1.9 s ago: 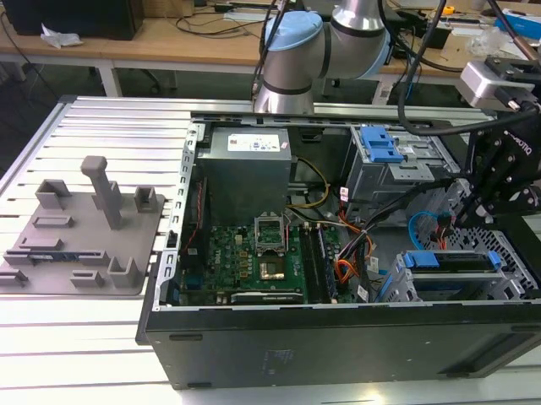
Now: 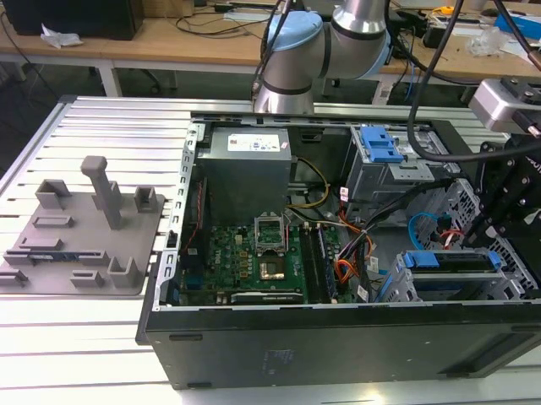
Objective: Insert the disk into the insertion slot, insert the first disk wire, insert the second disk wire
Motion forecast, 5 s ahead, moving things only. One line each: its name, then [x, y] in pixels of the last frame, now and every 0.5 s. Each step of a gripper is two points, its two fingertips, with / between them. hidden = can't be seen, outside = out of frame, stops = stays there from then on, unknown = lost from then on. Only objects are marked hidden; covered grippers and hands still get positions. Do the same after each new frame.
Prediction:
gripper: [474, 235]/[476, 240] [475, 238]/[477, 242] [475, 239]/[478, 244] [474, 240]/[477, 245] [473, 242]/[476, 246] [473, 242]/[475, 247] [472, 243]/[475, 248] [471, 244]/[474, 248] [471, 244]/[473, 249] [470, 246]/[472, 250] [468, 249]/[470, 253]

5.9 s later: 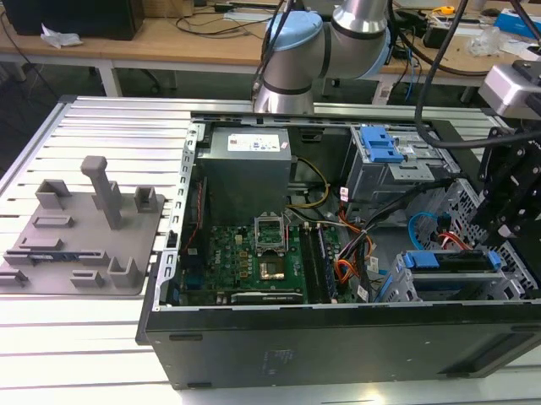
gripper: [477, 221]/[487, 240] [477, 221]/[487, 240] [477, 221]/[487, 240] [477, 221]/[488, 240] [477, 221]/[488, 240] [472, 213]/[483, 229] [475, 212]/[487, 227] [467, 213]/[479, 228] [458, 204]/[470, 217] [445, 208]/[456, 221] [441, 211]/[452, 224]

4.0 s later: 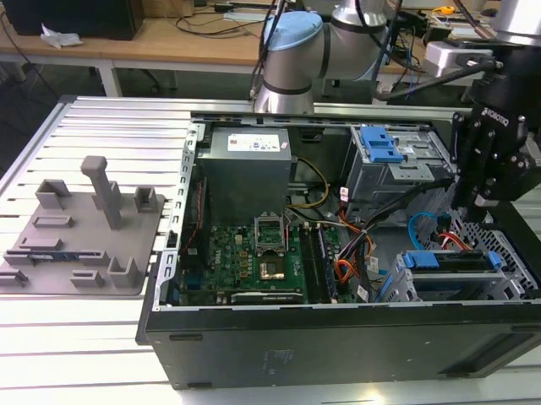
gripper: [458, 204]/[470, 217] [445, 208]/[456, 221] [441, 211]/[452, 224] [437, 208]/[449, 220] [440, 210]/[452, 220] [435, 210]/[448, 220] stops

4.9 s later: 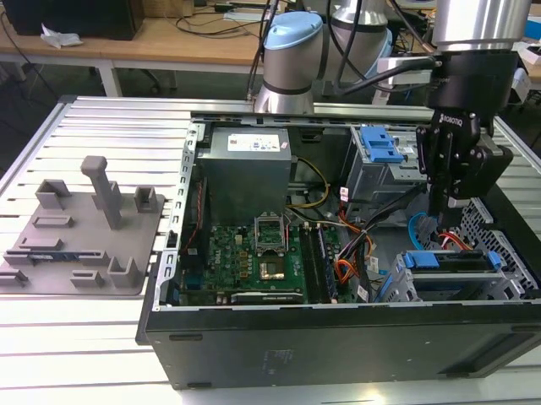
gripper: [434, 213]/[446, 223] [435, 214]/[444, 222] [436, 217]/[441, 221] [437, 218]/[440, 220] [438, 218]/[441, 221] [444, 221]/[446, 224] [444, 222]/[446, 225] [452, 222]/[455, 225] [449, 223]/[452, 226] [447, 224]/[449, 228] [445, 227]/[447, 231]

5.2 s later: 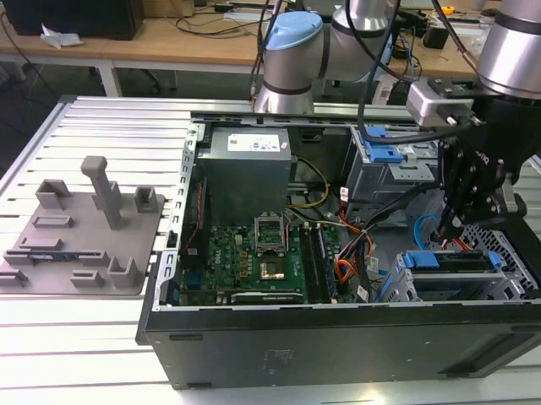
gripper: [445, 229]/[447, 232] [446, 230]/[448, 234] [451, 236]/[453, 240] [452, 239]/[455, 244] stops

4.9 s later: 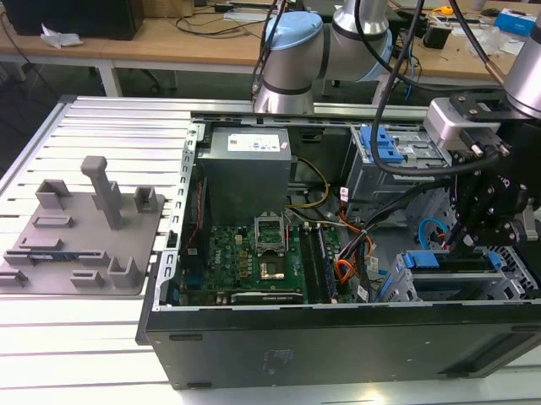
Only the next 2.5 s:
gripper: [454, 243]/[457, 247] [454, 244]/[456, 249] [453, 246]/[455, 250] [452, 249]/[454, 253] [449, 246]/[455, 258] [461, 224]/[471, 242]

